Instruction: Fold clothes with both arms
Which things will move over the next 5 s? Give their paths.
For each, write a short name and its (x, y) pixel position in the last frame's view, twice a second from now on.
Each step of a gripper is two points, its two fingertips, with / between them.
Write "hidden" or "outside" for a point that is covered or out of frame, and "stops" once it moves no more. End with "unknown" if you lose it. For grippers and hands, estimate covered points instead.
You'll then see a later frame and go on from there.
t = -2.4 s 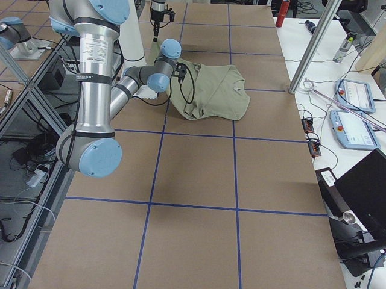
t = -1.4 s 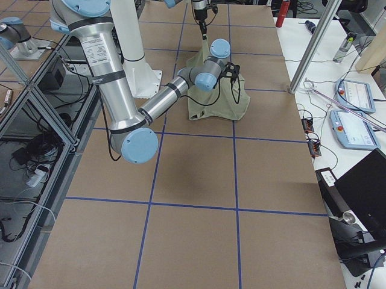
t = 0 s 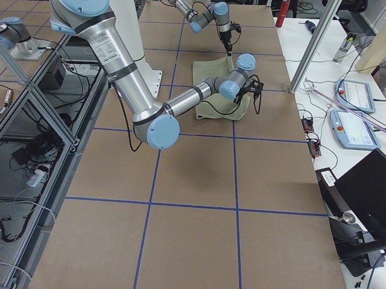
olive green shirt: (220, 90) (220, 91) (220, 91) (220, 92) (220, 92) (220, 92) (220, 92) (218, 94) (217, 96) (212, 99) (199, 108)
robot's right gripper: (238, 102)/(238, 103) (240, 103)/(240, 103) (240, 105)/(240, 105) (241, 104)/(239, 108) (237, 102)/(232, 115) (210, 105)/(206, 118) (200, 109)/(197, 121) (200, 111)/(198, 119) (200, 114)/(200, 115) (188, 121)/(188, 122) (159, 121)/(158, 122)

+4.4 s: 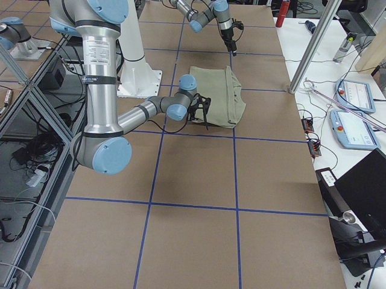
olive green shirt: (216, 97) (203, 106) (191, 110) (180, 113) (179, 113) (179, 113) (179, 113) (179, 113) (179, 113) (184, 110) (193, 105)
robot's left gripper: (230, 52)/(234, 57) (229, 53)/(234, 57) (229, 52)/(233, 56) (224, 55)/(227, 59) (203, 65)/(206, 70) (184, 74)/(189, 79) (184, 76)/(189, 81) (186, 77)/(190, 82) (185, 78)/(189, 82) (187, 80)/(187, 80) (201, 73)/(201, 73)
robot's right gripper: (193, 118)/(193, 119) (168, 122)/(168, 123) (140, 119)/(140, 120) (147, 111)/(142, 121) (179, 98)/(173, 111) (195, 92)/(188, 106) stops

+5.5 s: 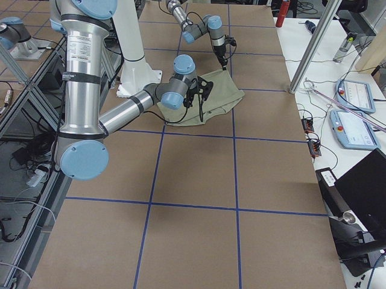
olive green shirt: (202, 100) (215, 95) (225, 92) stops
robot's left gripper: (224, 70)/(225, 70) (245, 68)/(245, 68) (259, 72)/(259, 72) (263, 73)/(264, 74) (264, 63)/(267, 67) (253, 52)/(254, 56) (242, 42)/(243, 45) (239, 40)/(240, 43) stops
robot's right gripper: (198, 91)/(191, 105) (199, 91)/(192, 105) (199, 93)/(192, 107) (200, 92)/(192, 106) (205, 93)/(198, 108) (215, 87)/(211, 100) (223, 88)/(222, 98) (223, 90)/(224, 98) (221, 96)/(223, 103) (220, 99)/(222, 106) (220, 102)/(222, 108)

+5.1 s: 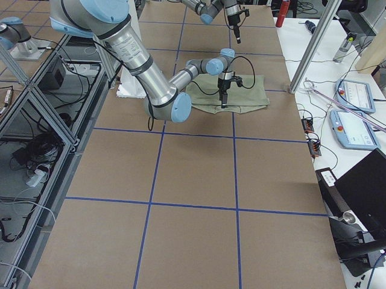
robot's right gripper: (221, 102)/(223, 108) (222, 104)/(224, 111) (222, 112)/(225, 120) (224, 111)/(227, 119) (217, 100)/(220, 108) (212, 100)/(214, 108) (208, 102)/(210, 110) (204, 104)/(206, 111) (197, 107)/(199, 114) (198, 104)/(200, 112) (197, 100)/(199, 108)

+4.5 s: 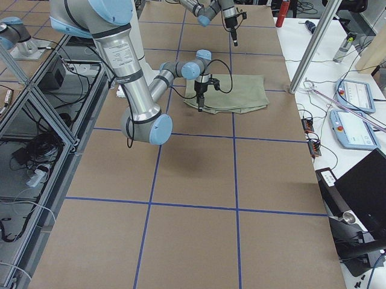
robot's right gripper: (198, 104)/(200, 111) (197, 100)/(199, 108) (200, 101)/(202, 108) (200, 103)/(202, 111) (196, 107)/(198, 115) (196, 103)/(197, 112) (211, 97)/(213, 106) (234, 99)/(237, 107) (246, 103)/(250, 111) (248, 105)/(252, 113) (254, 109)/(259, 117)

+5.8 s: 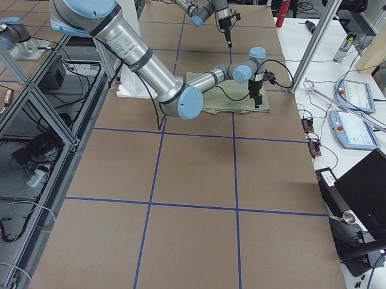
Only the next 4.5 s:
robot's left gripper: (230, 47)/(230, 49) (208, 58)/(210, 59) (188, 64)/(192, 68) (187, 72)/(191, 77) (187, 73)/(192, 78) (186, 74)/(190, 79) (188, 75)/(191, 78) stops
robot's right gripper: (251, 99)/(256, 108) (234, 90)/(238, 102) (226, 90)/(229, 102) stops

